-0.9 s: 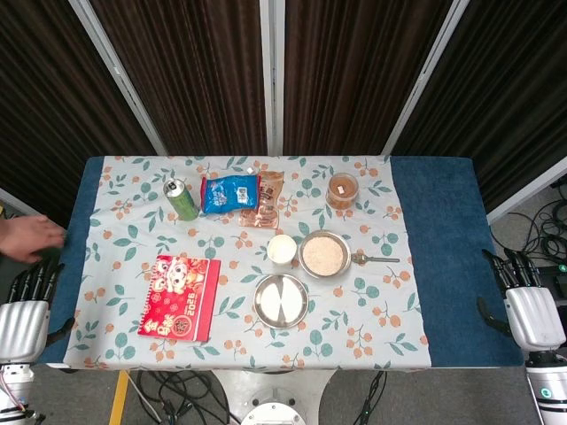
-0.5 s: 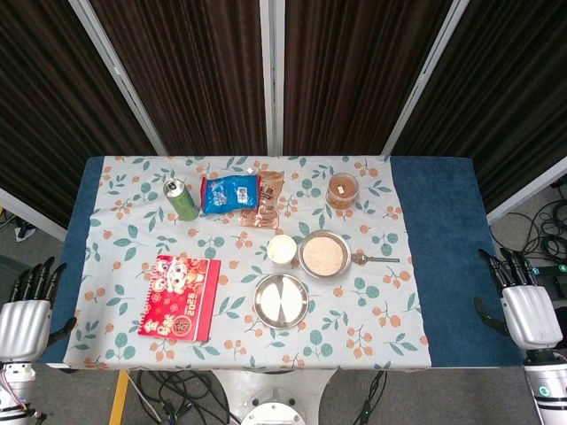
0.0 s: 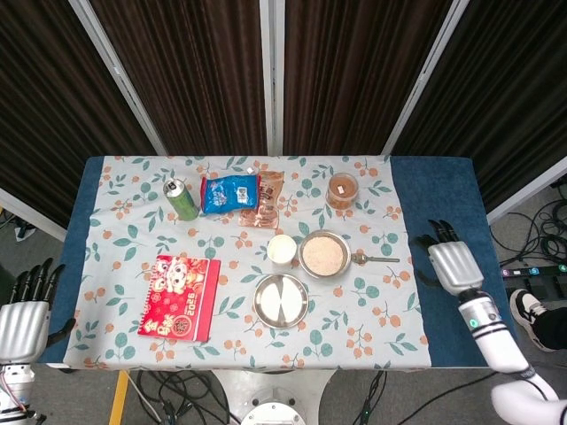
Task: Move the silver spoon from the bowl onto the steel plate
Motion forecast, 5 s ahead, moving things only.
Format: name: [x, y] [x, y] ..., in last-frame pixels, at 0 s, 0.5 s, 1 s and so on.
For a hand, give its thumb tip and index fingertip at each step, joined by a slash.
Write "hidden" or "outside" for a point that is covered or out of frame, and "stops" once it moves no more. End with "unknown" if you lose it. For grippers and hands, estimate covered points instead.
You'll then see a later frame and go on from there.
silver spoon: [374, 259] [374, 259] [374, 259] [374, 259] [374, 259] [374, 260] [378, 256] [370, 251] [343, 247] [331, 248] [341, 245]
left robot hand: [74, 319]/[64, 265] [72, 320]/[62, 266] [72, 322]/[61, 268] [72, 322]/[61, 268] [72, 322]/[60, 269] [72, 323]/[60, 270] [71, 322]/[60, 268] [70, 321]/[58, 268] [67, 323]/[54, 269] stops
right robot hand: [416, 271]/[415, 239] [398, 267]/[394, 246] [385, 263]/[380, 251] [382, 263]/[377, 252] [381, 264]/[377, 254] [380, 264]/[377, 257] [387, 259]/[382, 252] [379, 252]/[374, 246] [348, 248]/[341, 242] [336, 248]/[328, 242] [348, 246]/[340, 241]

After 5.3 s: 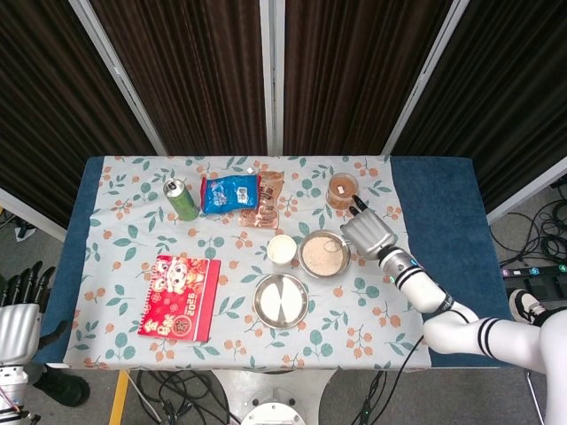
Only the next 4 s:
silver spoon: [346, 243] [314, 239] [298, 234] [290, 229] [290, 236] [292, 268] [287, 294] stops
left robot hand: [66, 321]/[54, 267] [64, 323]/[51, 269] [62, 325]/[47, 271] [60, 328]/[45, 274] [60, 330]/[45, 276] [61, 329]/[46, 275] [61, 330]/[46, 276] [64, 327]/[50, 274] [71, 321]/[57, 268]
right robot hand: [354, 245]/[346, 240] [321, 240]/[313, 234] [306, 231]/[298, 226] [299, 225]/[293, 218] [297, 233]/[288, 227] [296, 268]/[284, 261] [289, 296]/[277, 287] [334, 289]/[320, 268] [417, 270]/[402, 228]

